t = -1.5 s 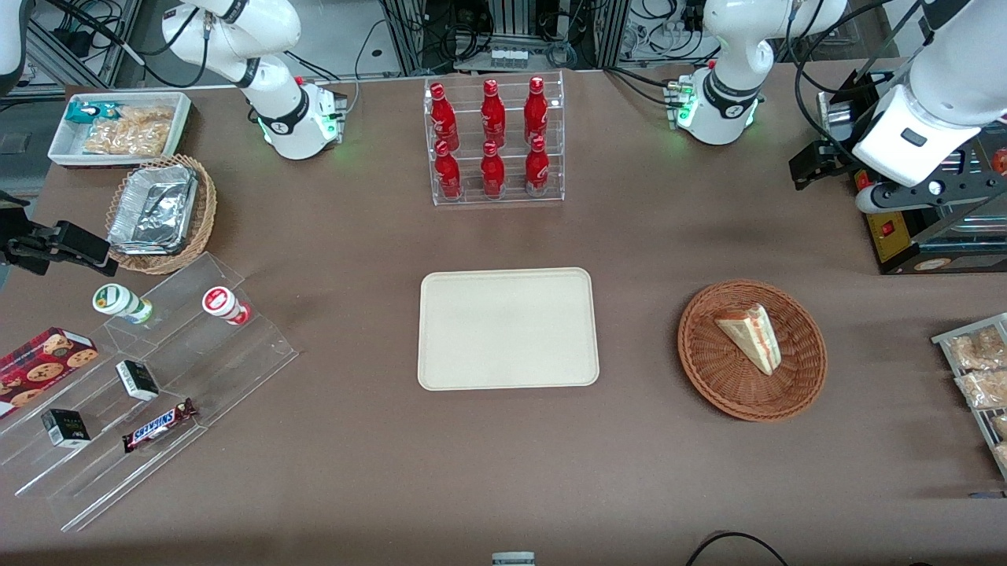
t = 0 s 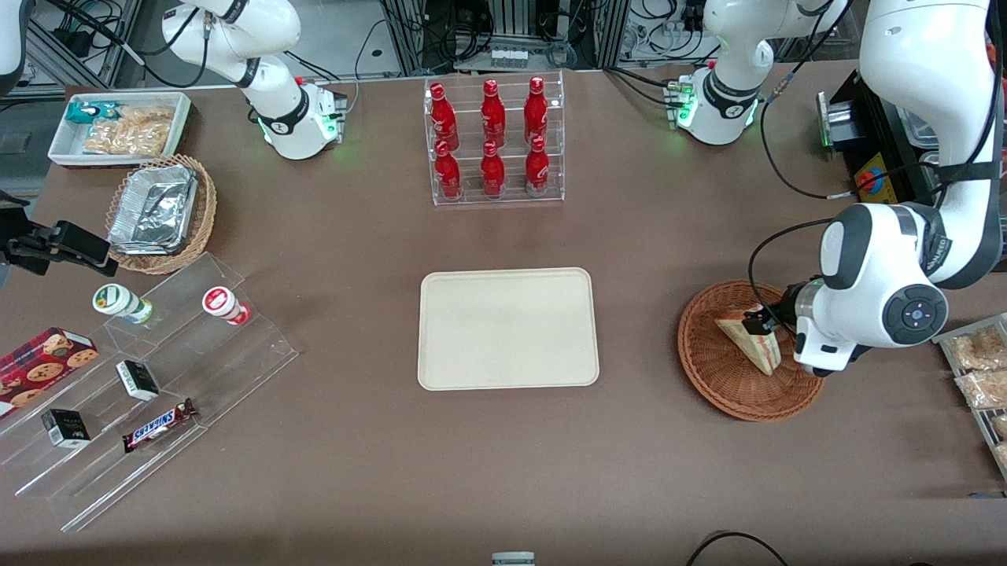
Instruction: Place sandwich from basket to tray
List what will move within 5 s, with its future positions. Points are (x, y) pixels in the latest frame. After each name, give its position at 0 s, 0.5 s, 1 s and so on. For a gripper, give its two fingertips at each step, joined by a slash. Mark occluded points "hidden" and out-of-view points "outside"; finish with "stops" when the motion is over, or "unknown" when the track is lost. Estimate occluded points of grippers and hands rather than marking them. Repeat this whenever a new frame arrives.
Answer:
triangular sandwich: (752, 336) (752, 336) (752, 336) (752, 337) (737, 339) (627, 321) (546, 319) (518, 322) (507, 324) stops
gripper: (749, 316)/(789, 291) (743, 334)/(779, 308) (739, 344)/(771, 317) (732, 343)/(754, 322) (742, 336)/(749, 330) (619, 299)/(628, 297) (540, 292)/(547, 291) (512, 309)/(519, 308) (497, 315)/(517, 312) (500, 333)/(544, 325) (592, 318)/(645, 303)

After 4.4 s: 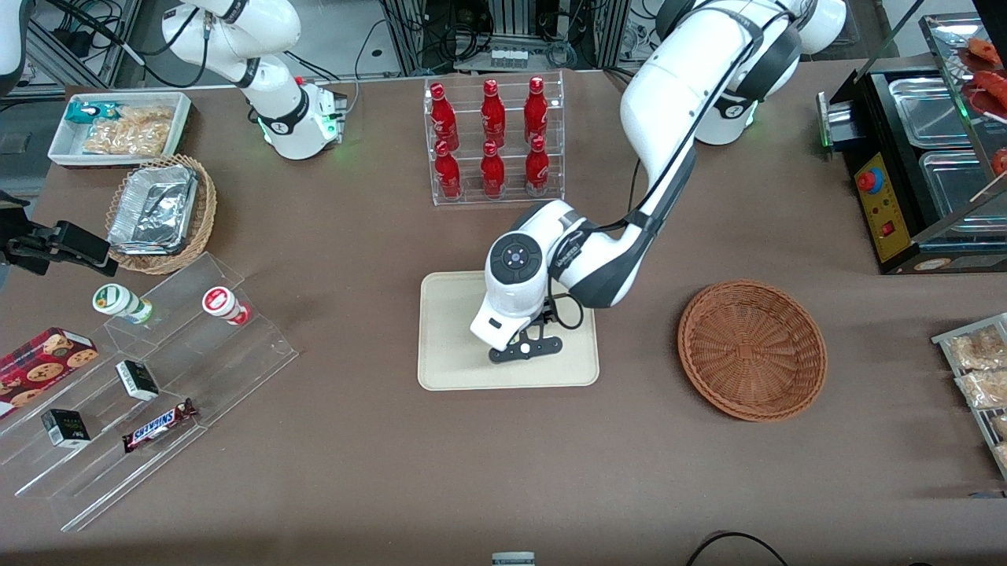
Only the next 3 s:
gripper: (497, 333)/(539, 325) (561, 323)/(612, 309) (718, 275)/(776, 262) (787, 214)/(850, 203) (793, 194)/(856, 184) (805, 196)/(869, 185) (814, 203)/(878, 192)

